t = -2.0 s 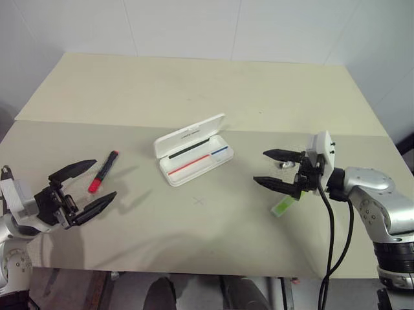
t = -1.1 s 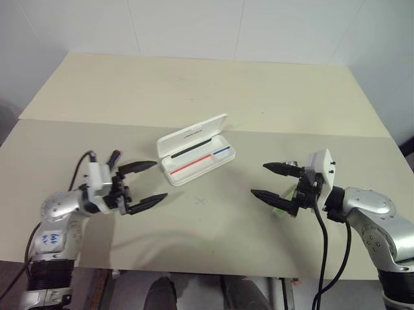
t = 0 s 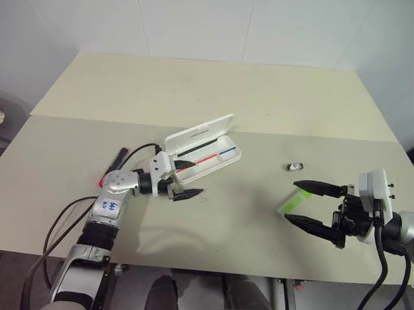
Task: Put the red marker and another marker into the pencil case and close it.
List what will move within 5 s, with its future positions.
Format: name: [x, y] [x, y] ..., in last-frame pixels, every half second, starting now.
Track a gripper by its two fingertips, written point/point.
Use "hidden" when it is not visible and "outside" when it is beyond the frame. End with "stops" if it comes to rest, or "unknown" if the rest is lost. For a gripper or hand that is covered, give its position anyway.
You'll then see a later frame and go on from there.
white pencil case: [202, 151] [206, 148] [198, 145] [200, 185] [204, 192] stops
left gripper: [195, 164]/[204, 190] [199, 172]/[201, 177] [187, 172]/[189, 176] [180, 212]/[182, 216] [183, 212]/[182, 221] [185, 200]/[180, 235] [190, 181]/[190, 219] [160, 140]/[176, 177] [92, 136]/[124, 157] [91, 161]/[123, 165] [105, 163]/[126, 167]
right gripper: [293, 183]/[284, 215] [290, 174]/[279, 204] [288, 172]/[277, 201] [284, 169]/[273, 199] [284, 170]/[274, 200] [285, 170]/[274, 199] [282, 170]/[273, 200] [277, 162]/[272, 197] [279, 149]/[281, 191] [283, 154]/[282, 192] [298, 160]/[296, 196]

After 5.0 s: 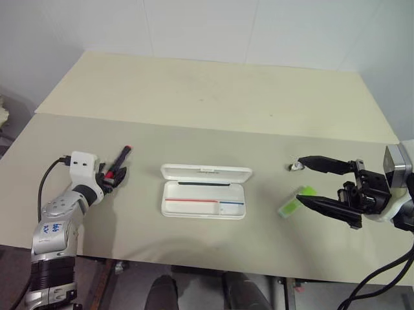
red and black marker: [116, 166] [122, 140] [129, 107] [184, 174] [205, 191] [211, 192] [209, 192] [209, 192] [207, 189] stops
left gripper: [105, 163]/[126, 167] [117, 138]/[131, 143] [127, 105]/[137, 113] [184, 169]/[187, 181] [205, 185]/[208, 198] [212, 188]/[213, 199] [212, 187]/[212, 197] [211, 187]/[211, 198] [210, 181]/[211, 201] [210, 176]/[211, 212] [206, 177]/[207, 221]
right gripper: [298, 160]/[296, 196] [306, 173]/[305, 209] [313, 189]/[312, 224] [311, 184]/[307, 217] [309, 184]/[303, 217] [298, 196]/[295, 232] [290, 194]/[288, 233] [288, 193]/[286, 232] [289, 189]/[286, 228] [291, 186]/[285, 222] [296, 182]/[286, 212]

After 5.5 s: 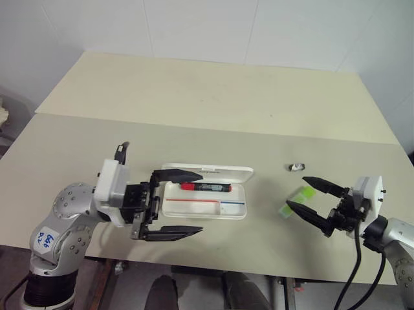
white pencil case: [204, 192] [204, 192] [202, 193] [201, 193] [198, 194] [197, 194] [197, 193] [195, 194] [194, 194] stops
red and black marker: [206, 187] [204, 187] [202, 188] [201, 188] [199, 189] [198, 188] [198, 188] [195, 189] stops
green highlighter: [296, 202] [296, 202] [294, 201] [292, 201] [292, 201] [291, 199] [286, 186] [267, 150] [232, 180] [199, 195] [193, 192]
small black and white eraser: [296, 167] [296, 167] [294, 166] [294, 165] [291, 164] [290, 164] [290, 164] hidden hidden [285, 161] [284, 161]
left gripper: [203, 178]/[203, 229] [193, 176]/[190, 229] [190, 172]/[183, 224] [180, 184]/[166, 236] [177, 179]/[164, 230] [175, 177]/[166, 230] [174, 175]/[168, 227] [168, 172]/[165, 224] [136, 178]/[139, 224] [102, 183]/[109, 225] [94, 184]/[98, 229]
right gripper: [302, 178]/[286, 201] [309, 195]/[287, 207] [309, 196]/[279, 201] [309, 191]/[278, 187] [309, 203]/[284, 197] [301, 198]/[280, 194] [294, 184]/[280, 185] [270, 143]/[257, 152] [230, 172]/[228, 189] [196, 186]/[195, 201] [192, 185]/[188, 199]

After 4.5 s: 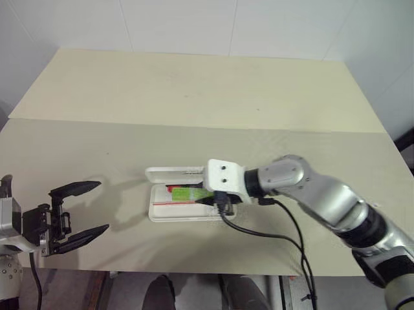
white pencil case: [193, 194] [191, 192] [188, 193] [188, 193] [188, 193] [186, 194] [184, 194] [185, 194] [188, 194] [189, 194] [192, 193]
green highlighter: [199, 195] [193, 192] [186, 194] [177, 201] [173, 207] [166, 209] [169, 214] [172, 214] [175, 213] [177, 213] [178, 212]
left gripper: [102, 183]/[109, 225] [94, 184]/[98, 229] [97, 181]/[97, 234] [99, 184]/[97, 236] [100, 185]/[99, 238] [96, 197]/[94, 249] [98, 196]/[95, 249] [104, 194]/[102, 245] [121, 191]/[118, 241] [133, 182]/[129, 230] [136, 177]/[131, 224]
right gripper: [196, 186]/[195, 201] [192, 185]/[188, 199] [185, 187]/[181, 201] [176, 192]/[173, 207] [172, 198]/[168, 214] [166, 200]/[162, 215] [165, 192]/[164, 228] [182, 189]/[181, 229] [224, 191]/[221, 223] [273, 167]/[261, 189] [289, 151]/[266, 166]

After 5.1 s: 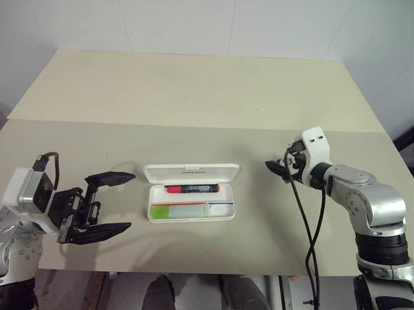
small black and white eraser: [285, 163] [286, 163] [287, 163] [277, 173] [259, 189] [240, 205] [230, 206] [220, 207] [214, 207] [217, 209] [220, 211]
left gripper: [136, 176]/[131, 223] [136, 176]/[133, 223] [137, 178]/[133, 226] [138, 180]/[133, 228] [138, 182]/[131, 230] [138, 184]/[129, 232] [134, 188]/[125, 236] [130, 192]/[121, 243] [127, 195]/[118, 248] [128, 192]/[119, 246] [129, 189]/[122, 242]
right gripper: [291, 149]/[265, 162] [298, 149]/[274, 163] [290, 158]/[275, 166] [277, 170]/[268, 175] [257, 186]/[248, 193] [237, 202]/[228, 211] [226, 202]/[218, 212] [218, 203]/[210, 213] [213, 203]/[202, 215] [222, 198]/[206, 216] [227, 195]/[209, 213]

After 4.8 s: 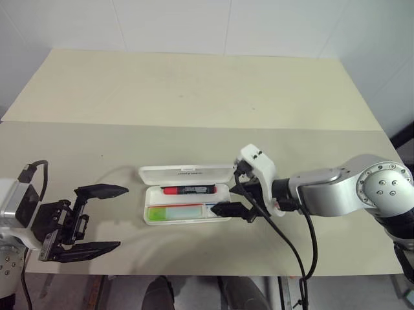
white pencil case: [188, 194] [188, 194] [192, 193] [196, 192] [197, 192] [199, 191] [201, 192] [203, 192] [205, 196] [205, 198] [206, 200]
red and black marker: [190, 190] [190, 190] [194, 189] [198, 189] [199, 189] [201, 188] [202, 187] [204, 186] [205, 186] hidden hidden
green highlighter: [175, 212] [175, 212] [179, 211] [182, 210] [183, 210] [186, 209] [187, 208] [189, 207] [190, 206] hidden hidden
small black and white eraser: [219, 211] [221, 211] [225, 212] [228, 212] [229, 212] [231, 212] [232, 211] [233, 210] [234, 210] hidden hidden
left gripper: [129, 190]/[121, 243] [129, 189]/[123, 241] [124, 156]/[123, 208] [122, 114]/[128, 152] [141, 121]/[142, 138] [158, 134]/[158, 138] [172, 145]/[173, 149] [186, 157]/[187, 161] [195, 173]/[195, 177] [196, 190]/[196, 194] [198, 202]/[197, 206]
right gripper: [229, 191]/[210, 209] [225, 202]/[208, 219] [233, 196]/[218, 214] [245, 177]/[231, 201] [253, 161]/[237, 186] [266, 155]/[247, 187] [281, 161]/[262, 198] [295, 170]/[278, 212] [305, 176]/[289, 220] [315, 185]/[303, 233] [322, 184]/[312, 234]

